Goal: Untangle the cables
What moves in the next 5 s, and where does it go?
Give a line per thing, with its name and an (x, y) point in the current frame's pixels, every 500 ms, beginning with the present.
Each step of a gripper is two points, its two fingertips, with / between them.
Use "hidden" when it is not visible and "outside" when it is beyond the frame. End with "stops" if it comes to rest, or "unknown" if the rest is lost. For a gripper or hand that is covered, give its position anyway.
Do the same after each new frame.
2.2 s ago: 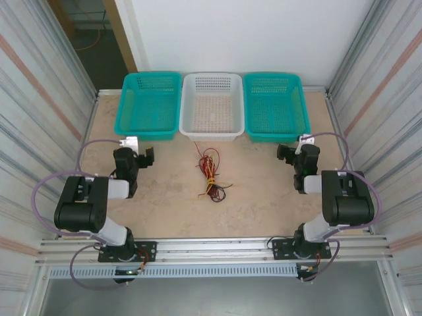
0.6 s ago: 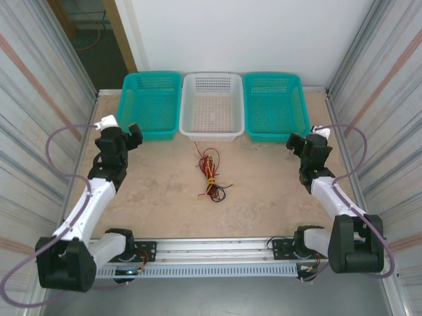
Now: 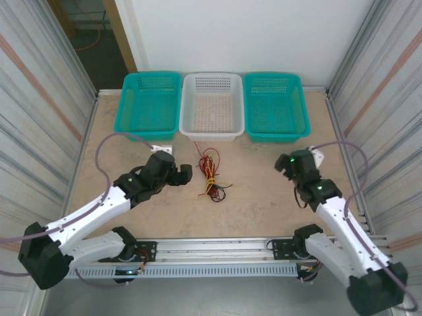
yellow cable: (212, 182) (212, 182) (212, 182) (211, 182) (210, 181) (203, 175) (195, 167) (190, 166) (187, 166) (186, 163) (186, 161)
yellow cable: (208, 170) (208, 170) (208, 170) (208, 170) (207, 170) (196, 167) (183, 163) (180, 160) (179, 159) (179, 155) (179, 153)
red cable: (209, 169) (209, 169) (209, 169) (208, 169) (207, 169) (199, 167) (191, 164) (188, 163) (187, 162) (186, 157) (186, 154)
black cable: (213, 182) (213, 182) (213, 182) (212, 182) (211, 182) (206, 176) (199, 169) (193, 169) (190, 168) (189, 165) (188, 163)
robot's left gripper: (165, 168)/(187, 169) (165, 162)/(184, 159) (167, 171)/(184, 167) (169, 173)/(184, 170) (169, 174)/(185, 169) (168, 166)/(185, 158) (173, 163)/(181, 149) (177, 171)/(182, 155) (181, 160)/(183, 149) (183, 156)/(184, 149) (182, 145)/(184, 139)
robot's right gripper: (284, 160)/(305, 173) (225, 173)/(239, 172) (234, 176)/(243, 177) (222, 179)/(232, 184) (221, 178)/(221, 179) (203, 153)/(204, 153) (201, 156)/(202, 155) (197, 155)/(197, 155) (190, 155)/(191, 155) (190, 155)/(190, 155) (199, 138)/(221, 130)

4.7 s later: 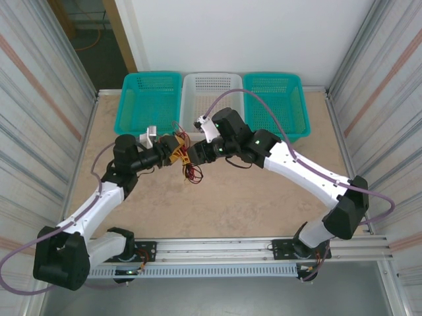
yellow cable: (186, 161) (186, 161) (185, 160) (182, 159) (178, 158) (175, 157) (172, 157) (169, 157) (173, 154) (188, 145) (200, 139)
yellow cable: (179, 153) (179, 153) (179, 153) (175, 152) (171, 152) (167, 152) (164, 152) (161, 152) (164, 149) (176, 139) (186, 135)
red cable: (186, 155) (186, 154) (185, 153) (181, 152) (178, 152) (175, 152) (171, 152) (167, 152) (170, 148) (183, 141) (195, 136)
black cable: (189, 163) (188, 163) (187, 162) (184, 162) (181, 161) (178, 161) (174, 160) (171, 160) (175, 156) (190, 147) (202, 142)
robot's left gripper: (183, 149)/(184, 143) (181, 147)/(184, 141) (181, 147)/(184, 140) (178, 143)/(180, 136) (176, 143)/(178, 135) (172, 147)/(171, 138) (169, 145)/(166, 136) (166, 153)/(162, 143) (164, 152)/(159, 142) (165, 154)/(161, 137) (162, 144)/(169, 130)
robot's right gripper: (188, 155)/(196, 150) (218, 127)/(242, 123) (189, 151)/(209, 147) (178, 160)/(188, 158) (177, 157)/(193, 153) (175, 159)/(192, 154) (165, 156)/(179, 153) (176, 163)/(194, 156) (165, 161)/(174, 158) (175, 155)/(179, 155) (202, 142)/(205, 142)

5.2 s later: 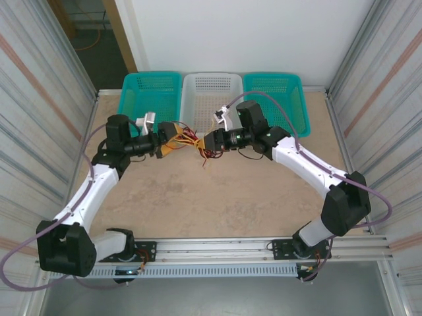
yellow cable: (200, 143) (194, 147) (193, 145) (188, 146) (187, 148) (188, 149) (190, 150) (192, 151) (193, 151) (193, 150) (198, 146)
yellow cable: (187, 140) (181, 145) (181, 144) (179, 144) (178, 145) (179, 146) (180, 147) (182, 147) (183, 147) (183, 147) (189, 144)
red cable: (195, 140) (191, 145) (188, 140) (184, 140) (183, 141) (184, 143) (186, 143) (188, 144) (189, 144) (189, 144) (194, 138)
black cable: (202, 145) (197, 149) (194, 145) (191, 146) (191, 148) (192, 149) (193, 150) (194, 151) (195, 151) (196, 151) (201, 146)
robot's left gripper: (176, 144)/(182, 132) (185, 145)/(188, 132) (186, 134)/(186, 132) (179, 133)/(180, 131) (181, 135)/(182, 134) (182, 136)/(182, 134) (182, 136)/(183, 135) (186, 137)/(186, 136) (186, 138)/(187, 136) (187, 137)/(188, 136) (192, 134)/(193, 133)
robot's right gripper: (200, 145)/(203, 145) (192, 149)/(195, 149) (191, 147)/(194, 147) (220, 126)/(231, 124) (209, 136)/(214, 136) (209, 135)/(212, 135) (206, 138)/(212, 137) (206, 141)/(209, 141) (209, 145)/(215, 144) (212, 146)/(212, 146) (219, 134)/(220, 133)

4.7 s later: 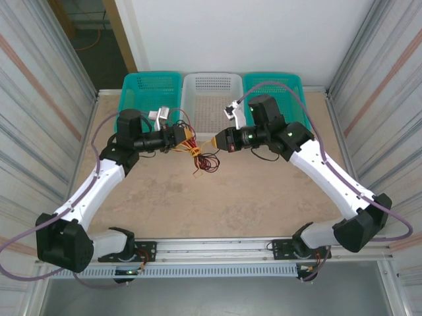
yellow cable: (196, 151) (200, 142) (198, 134) (197, 125) (200, 129) (203, 137) (205, 140) (202, 138) (190, 134) (179, 129) (185, 131)
yellow cable: (187, 147) (191, 141) (190, 129) (189, 118) (192, 125) (195, 138) (197, 143) (193, 141) (181, 132) (169, 122) (172, 132)
red cable: (193, 144) (195, 134) (192, 123) (189, 112) (192, 119) (196, 131) (198, 136) (194, 135) (180, 126) (167, 117) (170, 126)
black cable: (199, 151) (202, 143) (201, 130) (199, 117) (201, 125) (204, 139) (206, 144) (202, 142) (190, 130) (179, 119) (181, 129)
robot's left gripper: (191, 137)/(192, 136) (194, 129)/(194, 128) (193, 115)/(193, 114) (181, 106)/(181, 105) (187, 105)/(188, 105) (193, 126)/(194, 126) (197, 131)/(197, 131) (197, 130)/(197, 130) (189, 111)/(189, 111) (163, 110)/(163, 110) (156, 120)/(157, 119)
robot's right gripper: (213, 142)/(213, 142) (219, 130)/(219, 130) (207, 136)/(207, 136) (201, 156)/(201, 156) (211, 143)/(211, 143) (218, 118)/(219, 117) (229, 107)/(229, 107) (223, 105)/(224, 105) (209, 124)/(209, 124) (191, 158)/(191, 158) (194, 142)/(194, 142)

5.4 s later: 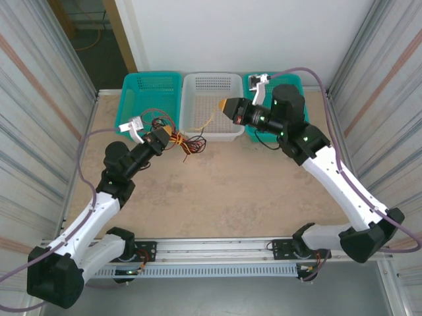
yellow cable: (189, 133) (202, 131) (196, 130) (188, 131) (192, 145) (196, 154) (192, 152) (189, 149) (188, 148) (190, 144) (192, 139)
yellow cable: (174, 139) (187, 144) (187, 131) (183, 118) (179, 132) (176, 142) (174, 140) (177, 140) (177, 141) (175, 138) (174, 134)
red cable: (173, 134) (189, 138) (187, 125) (182, 113) (176, 127) (173, 137) (173, 135) (175, 135) (175, 135) (174, 132) (171, 128)
black cable: (183, 138) (196, 144) (196, 130) (192, 116) (187, 130) (183, 141) (182, 140) (185, 140) (185, 141) (184, 137) (183, 132)
robot's left gripper: (168, 128)/(170, 128) (187, 133)/(187, 133) (186, 114)/(186, 114) (176, 107)/(177, 106) (172, 120)/(173, 120) (171, 137)/(172, 136) (169, 128)/(170, 127) (172, 128)/(173, 127) (172, 129)/(173, 128) (171, 130)/(172, 129) (181, 128)/(181, 127)
robot's right gripper: (222, 103)/(222, 103) (232, 92)/(233, 93) (222, 119)/(222, 119) (197, 162)/(197, 162) (242, 121)/(242, 121) (285, 76)/(285, 76) (226, 138)/(239, 140) (201, 149)/(209, 146) (186, 162)/(192, 159) (192, 158)/(193, 157) (222, 129)/(222, 129)

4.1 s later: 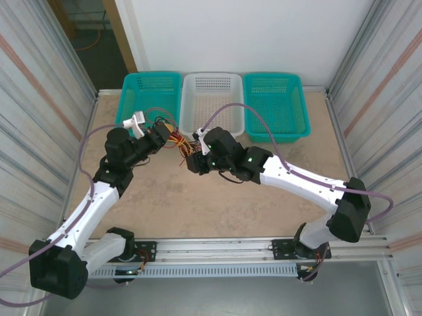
yellow cable: (188, 147) (190, 143) (193, 138) (198, 133) (215, 128) (232, 124) (245, 120) (233, 121) (208, 128) (202, 132) (199, 133)
yellow cable: (177, 141) (175, 137) (173, 133) (174, 134) (186, 152) (198, 169) (205, 186) (196, 193) stops
red cable: (175, 135) (173, 131) (171, 127) (171, 128) (184, 147) (196, 166) (204, 181) (198, 182) stops
black cable: (185, 141) (184, 136) (183, 131) (185, 130) (195, 150) (204, 169) (211, 184) stops
robot's left gripper: (172, 129)/(173, 128) (172, 130)/(173, 129) (182, 125)/(182, 124) (161, 124)/(161, 122) (153, 135)/(154, 133) (194, 166)/(196, 165) (182, 171)/(199, 162) (159, 146)/(173, 140) (180, 131)/(190, 129) (166, 136)/(176, 132) (175, 142)/(179, 139)
robot's right gripper: (188, 161)/(193, 159) (195, 154)/(196, 154) (222, 127)/(222, 127) (228, 141)/(229, 141) (283, 135)/(283, 135) (277, 121)/(277, 121) (261, 127)/(262, 127) (249, 127)/(250, 127) (226, 128)/(227, 128) (223, 130)/(223, 129) (219, 129)/(220, 129)

